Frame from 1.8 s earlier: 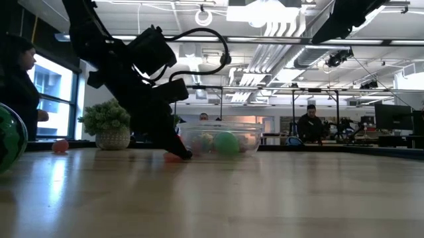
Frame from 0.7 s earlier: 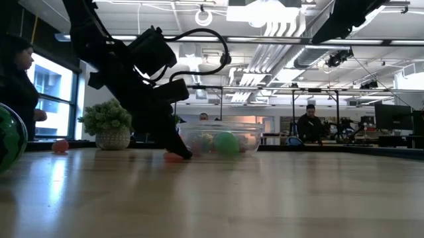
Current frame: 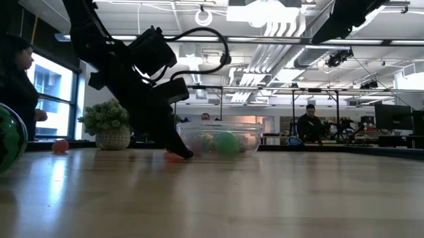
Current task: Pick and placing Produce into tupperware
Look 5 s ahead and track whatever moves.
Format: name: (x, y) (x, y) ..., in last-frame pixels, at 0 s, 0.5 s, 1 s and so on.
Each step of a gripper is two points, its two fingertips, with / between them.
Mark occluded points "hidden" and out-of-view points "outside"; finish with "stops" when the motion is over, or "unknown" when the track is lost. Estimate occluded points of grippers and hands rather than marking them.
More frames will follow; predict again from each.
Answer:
small dark berry: (189, 155) (189, 155) (189, 155) (190, 156) (191, 156) (191, 156) (191, 156) (194, 140) (201, 100) (210, 58) (215, 82)
robot's left gripper: (192, 146)/(192, 146) (190, 147)/(189, 147) (194, 142)/(194, 143) (196, 149)/(196, 150) (194, 151)/(194, 152) (191, 154)/(191, 155) (191, 155)/(191, 155) (192, 152)/(192, 152) (194, 122)/(194, 121) (214, 45)/(215, 43) (219, 26)/(220, 24)

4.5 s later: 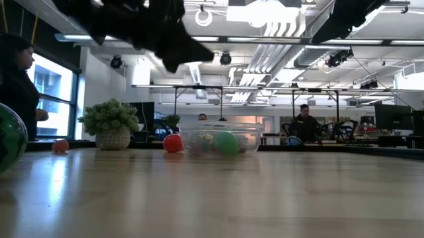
small dark berry: (210, 56) (215, 81) (219, 105) (215, 122) (208, 132) (209, 133) hidden hidden hidden hidden hidden
robot's left gripper: (213, 51)/(213, 49) (221, 22)/(222, 20) (219, 88)/(220, 87) (216, 123)/(217, 123) (211, 126)/(212, 126) (210, 126)/(213, 125) (204, 103)/(207, 101) (139, 61)/(139, 52) (49, 12)/outside outside (15, 30)/outside

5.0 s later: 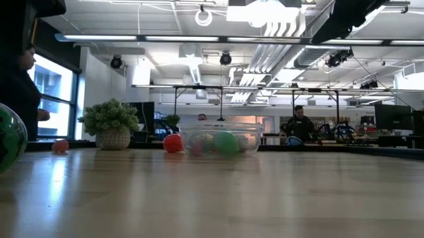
striped toy watermelon: (9, 138) (9, 138) (9, 138) (9, 138) (9, 138) (9, 138) (10, 138) (12, 139) (13, 138) (21, 123) (101, 94)
robot's left gripper: (16, 32)/outside (6, 58)/outside (25, 72)/outside (18, 115)/outside (31, 126)/outside (28, 136)/outside (32, 136)/outside (25, 136)/outside (23, 136)/outside (51, 122)/outside (176, 11)/(169, 14)

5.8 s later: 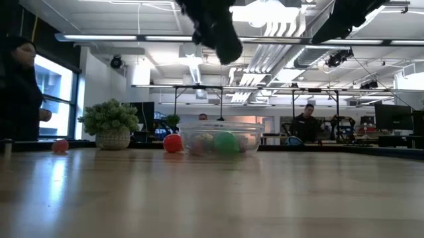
striped toy watermelon: (229, 49) (211, 96) (211, 120) (204, 128) stops
robot's left gripper: (232, 42)/(241, 35) (213, 92)/(222, 86) (215, 111)/(222, 106) (209, 121)/(216, 119) (209, 121)/(217, 118) (208, 117)/(218, 113) (183, 95)/(192, 89) (148, 108)/(153, 111) (157, 117)/(157, 120) (174, 117)/(161, 119) (180, 125)/(162, 128)

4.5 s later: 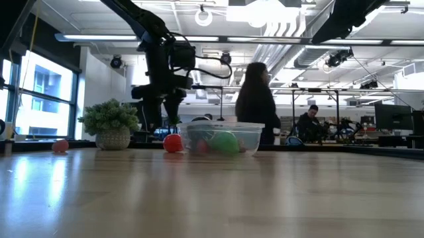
red toy apple: (174, 143) (174, 143) (174, 143) (174, 143) (174, 143) (174, 143) (173, 143) (172, 143) (163, 143) (153, 143) (147, 142)
robot's left gripper: (174, 117)/(161, 119) (180, 125)/(162, 128) (180, 140)/(162, 144) (184, 140)/(168, 144) (183, 140)/(170, 143) (181, 141)/(171, 143) (181, 141)/(172, 143) (176, 141)/(172, 143) (167, 143)/(166, 143) (152, 144)/(151, 142) (155, 144)/(152, 143)

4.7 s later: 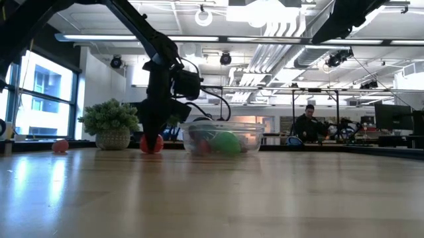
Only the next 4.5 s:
striped toy watermelon: (203, 131) (203, 134) (204, 138) stops
red toy apple: (152, 143) (145, 142) (146, 132) (174, 102) (209, 84) (224, 96) (216, 122) (215, 127) stops
robot's left gripper: (153, 144)/(151, 142) (149, 143)/(145, 142) (144, 135)/(141, 132) (167, 110)/(165, 102) (224, 60)/(224, 51) (229, 94)/(231, 89) (221, 118)/(223, 116) (221, 118)/(223, 116) (220, 118)/(223, 114) (219, 100)/(224, 92)

